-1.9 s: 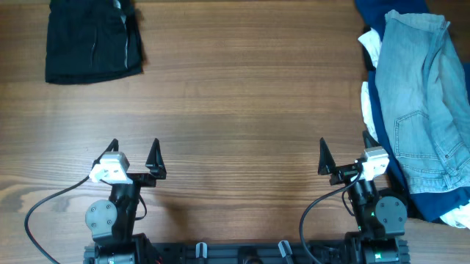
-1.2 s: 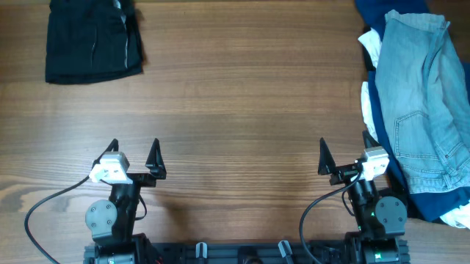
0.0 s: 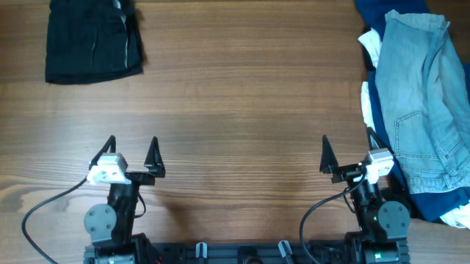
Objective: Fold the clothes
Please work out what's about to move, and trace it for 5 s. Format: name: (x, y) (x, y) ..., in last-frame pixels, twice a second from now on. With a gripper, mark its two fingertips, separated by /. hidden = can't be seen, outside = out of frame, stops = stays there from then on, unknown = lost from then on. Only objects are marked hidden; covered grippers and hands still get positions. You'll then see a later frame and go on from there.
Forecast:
light blue denim shorts: (424, 106) (424, 106) (424, 106) (424, 106) (424, 106) (385, 111) (286, 121) (260, 127) (253, 131) (239, 134) (234, 132)
robot's left gripper: (115, 137)/(154, 138) (115, 135)/(156, 139) (100, 123)/(139, 111) (109, 129)/(144, 115) (113, 127)/(147, 113) (113, 125)/(147, 112) (75, 122)/(108, 102) (108, 105)/(142, 94) (185, 91)/(211, 92) (145, 92)/(148, 91) (98, 102)/(124, 85)
robot's right gripper: (325, 135)/(365, 127) (328, 132)/(369, 124) (315, 79)/(352, 71) (384, 77)/(420, 87) (425, 103)/(454, 122) (432, 94)/(432, 95) (238, 111)/(238, 111) (283, 92)/(315, 91) (288, 97)/(320, 99) (293, 98)/(322, 101) (288, 144)/(296, 145)

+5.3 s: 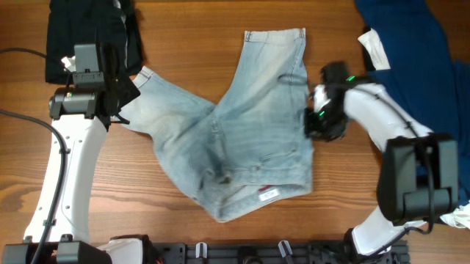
light blue denim shorts: (231, 131) (260, 123) (288, 116) (280, 118) (238, 126) (231, 127) (238, 123) (253, 114) (285, 104) stops
robot's left gripper: (98, 102)/(124, 85) (119, 94)/(145, 79) (166, 117)/(189, 114) (157, 140)/(158, 140) (116, 162)/(116, 161) (120, 132)/(152, 112) (127, 109)/(161, 93) (134, 109)/(167, 94) (168, 48)/(201, 42) (237, 42)/(264, 53) (212, 60)/(226, 63)
robot's right gripper: (307, 137)/(307, 137) (367, 67)/(396, 74) (327, 62)/(354, 65) (326, 63)/(342, 63) (307, 63)/(324, 64) (303, 96)/(333, 104) (303, 118)/(324, 127) (335, 68)/(336, 68) (351, 64)/(379, 76) (345, 77)/(376, 91) (344, 77)/(375, 91)

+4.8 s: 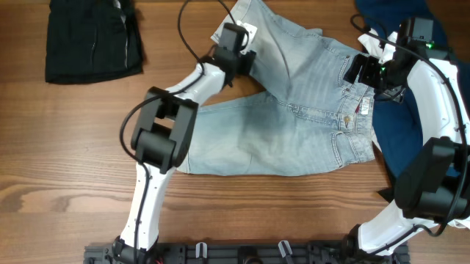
light blue denim shorts: (285, 104) (271, 111) (253, 122) (250, 125) (250, 125) (250, 125) (250, 123) (236, 116) (227, 113) (233, 113) (254, 112)
robot's left gripper: (234, 50)/(250, 57) (182, 100)/(198, 98) (157, 78)/(187, 74) (97, 124)/(143, 106) (119, 92)/(161, 74) (161, 146)/(196, 136) (179, 163)/(180, 163) (137, 133)/(163, 119) (126, 107)/(157, 90) (126, 109)/(158, 92) (128, 119)/(160, 102)
robot's right gripper: (345, 77)/(376, 91) (338, 74)/(369, 87) (330, 66)/(364, 75) (335, 103)/(372, 109) (337, 107)/(377, 111) (316, 89)/(350, 91) (315, 83)/(348, 86) (292, 106)/(317, 106) (287, 110)/(299, 113) (314, 92)/(315, 92) (330, 82)/(365, 92)

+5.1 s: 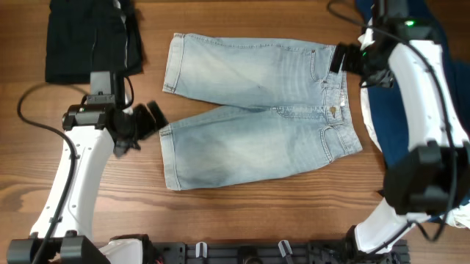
light blue denim shorts: (257, 111) (257, 111) (257, 111) (257, 110) (256, 107) (254, 104) (257, 105) (265, 118) (270, 110) (272, 106) (272, 106)
robot's left gripper: (133, 137)/(163, 117) (185, 186)/(200, 172) (184, 193)/(196, 179) (184, 186)/(198, 170) (180, 177)/(193, 162) (179, 170)/(179, 170) (155, 125)/(155, 125) (174, 71)/(174, 71) (177, 60)/(201, 47) (173, 73)/(204, 65) (185, 84)/(216, 87)
robot's right gripper: (332, 69)/(368, 80) (322, 76)/(355, 90) (306, 96)/(343, 105) (378, 130)/(409, 166) (327, 149)/(344, 167) (328, 150)/(328, 150) (340, 141)/(340, 141) (342, 136)/(342, 136) (346, 92)/(355, 99) (348, 83)/(381, 98) (326, 93)/(359, 104)

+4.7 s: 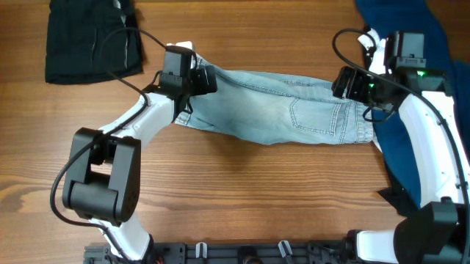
light blue denim shorts: (272, 106) (272, 106) (261, 106) (233, 115) (225, 116) (226, 114) (226, 114) (226, 114) (241, 111) (251, 111) (225, 115)
robot's left gripper: (179, 76)/(211, 73) (186, 92)/(217, 96) (158, 116)/(190, 110) (119, 140)/(151, 125) (143, 119)/(174, 109) (145, 126)/(175, 117) (135, 121)/(158, 115) (153, 114)/(153, 114) (153, 114)/(153, 114) (199, 114)/(199, 114) (199, 114)/(199, 114)
robot's right gripper: (335, 86)/(369, 97) (326, 90)/(358, 100) (325, 81)/(357, 93) (296, 109)/(313, 111) (272, 105)/(275, 105) (282, 64)/(293, 66) (308, 103)/(329, 107) (299, 112)/(321, 118) (309, 106)/(310, 107) (308, 73)/(308, 73) (215, 93)/(216, 93)

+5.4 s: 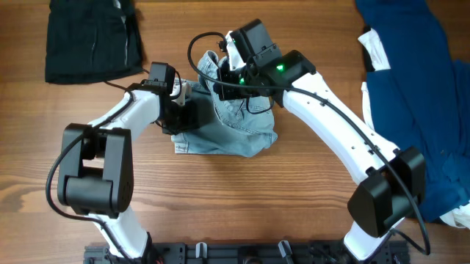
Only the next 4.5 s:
light blue denim shorts: (224, 114) (222, 114) (219, 116) (219, 115) (219, 115) (228, 114) (248, 91) (176, 26) (118, 36) (84, 43)
robot's left gripper: (197, 125)/(197, 125) (151, 83)/(154, 81) (125, 99)/(154, 86) (166, 114)/(194, 110) (154, 97)/(187, 97) (175, 117)/(204, 116) (219, 99)/(220, 99) (138, 4)/(139, 3) outside (72, 72)/(92, 45)
robot's right gripper: (216, 87)/(217, 87) (215, 83)/(216, 83) (243, 73)/(272, 73) (307, 64)/(338, 71) stops

